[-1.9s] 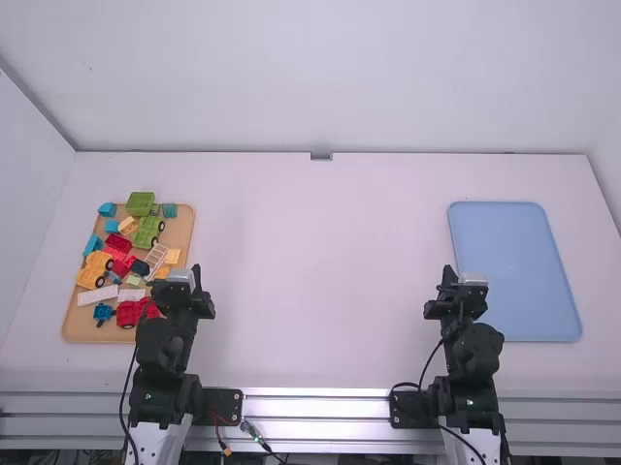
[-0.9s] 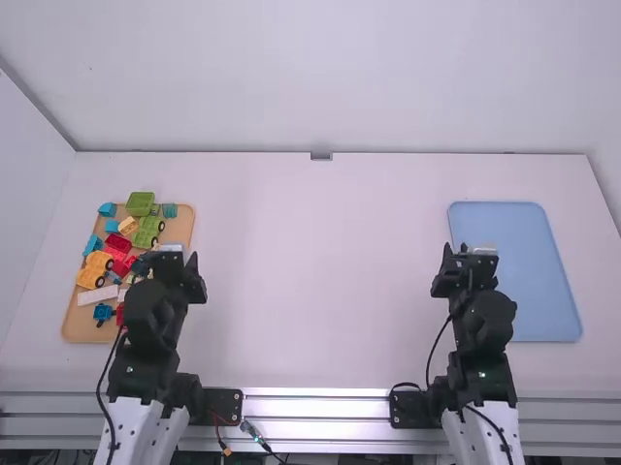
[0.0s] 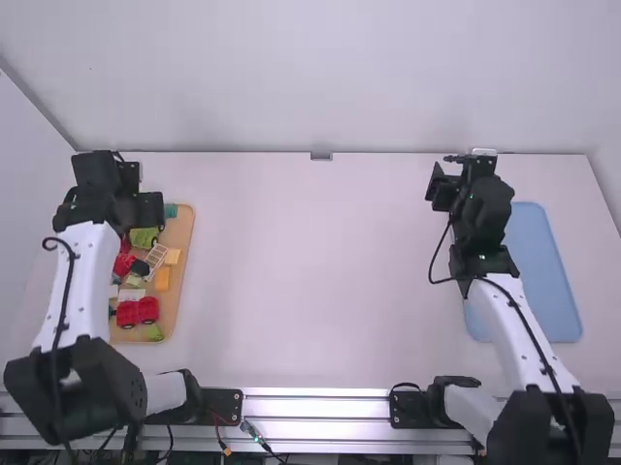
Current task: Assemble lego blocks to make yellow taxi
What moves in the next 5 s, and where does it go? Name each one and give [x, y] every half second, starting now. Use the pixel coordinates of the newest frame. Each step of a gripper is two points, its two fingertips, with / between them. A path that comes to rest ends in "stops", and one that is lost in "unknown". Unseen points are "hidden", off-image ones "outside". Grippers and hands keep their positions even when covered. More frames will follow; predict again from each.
yellow wheeled car base: hidden [95, 270] [95, 270] [95, 270] [95, 270] [95, 270] [95, 270] [95, 271] [95, 270] [82, 246] [175, 203]
long blue lego block: hidden hidden hidden hidden hidden [95, 243] [98, 238] hidden hidden [99, 228] hidden
robot's left gripper: [121, 210]/[158, 208] [108, 199]/[149, 211] [95, 204]/[135, 221] [70, 246]/[108, 255] [79, 248]/[112, 257] [81, 255]/[112, 263] [86, 256]/[114, 263] [91, 263]/[116, 269] [94, 263]/[111, 267] [79, 241]/[100, 241] [176, 194]/[193, 205]
robot's right gripper: [436, 163]/[475, 165] [429, 140]/[474, 142] [428, 132]/[474, 135] [420, 132]/[465, 133] [410, 134]/[455, 134] stops

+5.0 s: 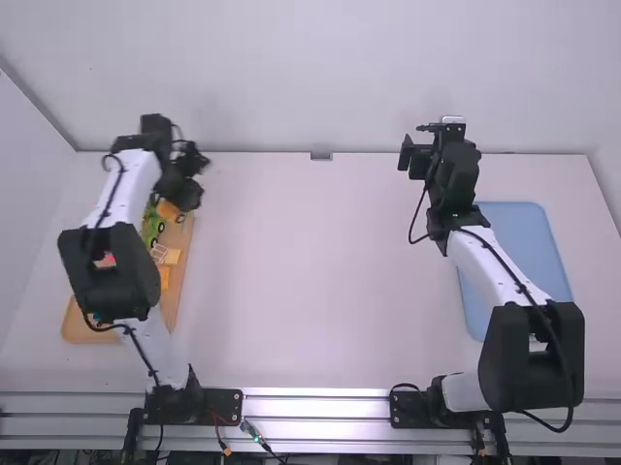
yellow wheeled car base: [175, 203] [311, 255] [314, 277] stops
robot's left gripper: [176, 194]/[193, 205] [321, 244]/[324, 264] [325, 269]/[325, 290] [325, 272]/[326, 297] [324, 266]/[324, 303] [332, 271]/[322, 306] [330, 271]/[327, 293] [333, 261]/[338, 296] [329, 224]/[341, 260] [182, 166]/[219, 184] [122, 225]/[162, 222]
robot's right gripper: [407, 136]/[452, 135] [424, 135]/[470, 137] [423, 136]/[468, 138] [417, 137]/[462, 137] [417, 137]/[462, 137] [417, 138]/[461, 138] [417, 139]/[461, 138] [417, 139]/[461, 138] [417, 139]/[461, 138] [418, 134]/[463, 134] [418, 131]/[464, 130]

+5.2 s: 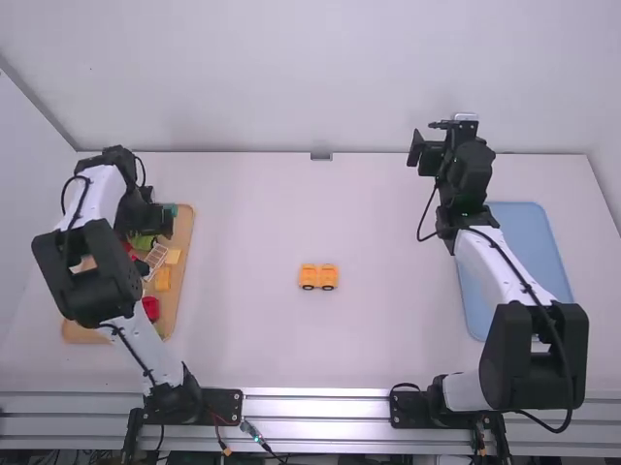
light yellow lego brick: [172, 256] [172, 256] [172, 256] [172, 256] [172, 256] [172, 256] [172, 257] [171, 256] [179, 254] [224, 255] [269, 256]
robot's left gripper: [128, 241]/[169, 237] [155, 254]/[172, 255] [158, 252]/[176, 253] [165, 252]/[181, 253] [164, 259]/[181, 260] [167, 260]/[181, 261] [166, 258]/[182, 259] [171, 258]/[178, 259] [172, 252]/[181, 252] [232, 236]/[240, 241] [272, 251]/[282, 251]
robot's right gripper: [416, 131]/[461, 130] [404, 127]/[449, 124] [404, 127]/[450, 124] [404, 127]/[449, 124] [404, 127]/[449, 124] [403, 127]/[448, 124] [403, 127]/[449, 124] [403, 126]/[448, 124] [403, 127]/[448, 124] [402, 131]/[447, 128] [404, 133]/[448, 131]

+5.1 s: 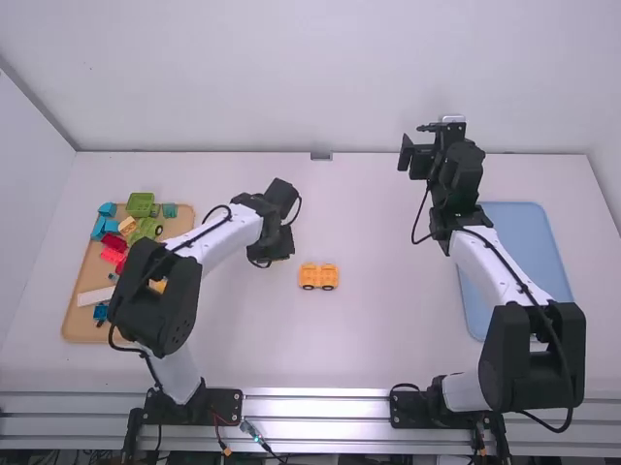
light yellow lego brick: [278, 256] [274, 266] [272, 272] hidden [274, 280] stops
robot's left gripper: [271, 254]/[281, 253] [272, 272]/[277, 264] [274, 275]/[276, 266] [275, 279]/[277, 270] [271, 295]/[281, 260] [263, 245]/[295, 221] [251, 202]/[268, 238] [273, 229]/[257, 263] [273, 239]/[264, 277] [273, 240]/[275, 276] [275, 252]/[277, 286]
robot's right gripper: [405, 135]/[450, 133] [407, 140]/[451, 139] [407, 140]/[451, 139] [407, 140]/[451, 139] [407, 142]/[451, 140] [407, 142]/[451, 140] [407, 142]/[451, 140] [407, 142]/[451, 140] [404, 142]/[447, 140] [362, 186]/[398, 167] [337, 245]/[346, 213]

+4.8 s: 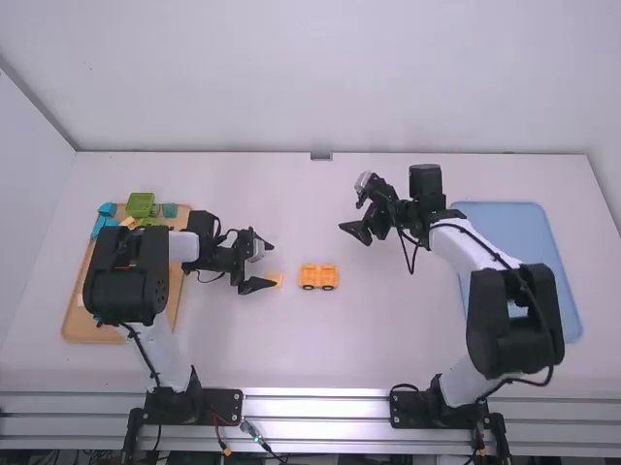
light yellow lego brick: [274, 280] [274, 280] [274, 280] [274, 280] [274, 279] [274, 278] [275, 277] [275, 275] [278, 275] [294, 270] [310, 268]
robot's left gripper: [274, 248]/[277, 283] [276, 251]/[278, 284] [273, 251]/[277, 283] [278, 257]/[279, 291] [278, 268]/[278, 287] [279, 273]/[279, 284] [278, 270]/[280, 284] [278, 271]/[279, 282] [281, 271]/[282, 281] [292, 268]/[292, 279] [316, 263]/[316, 274]
robot's right gripper: [340, 225]/[357, 193] [331, 255]/[335, 223] [323, 265]/[328, 233] [321, 269]/[326, 233] [322, 272]/[326, 236] [321, 274]/[324, 238] [321, 276]/[324, 240] [329, 274]/[334, 239] [330, 287]/[338, 251] [324, 288]/[328, 254] [320, 292]/[322, 261]

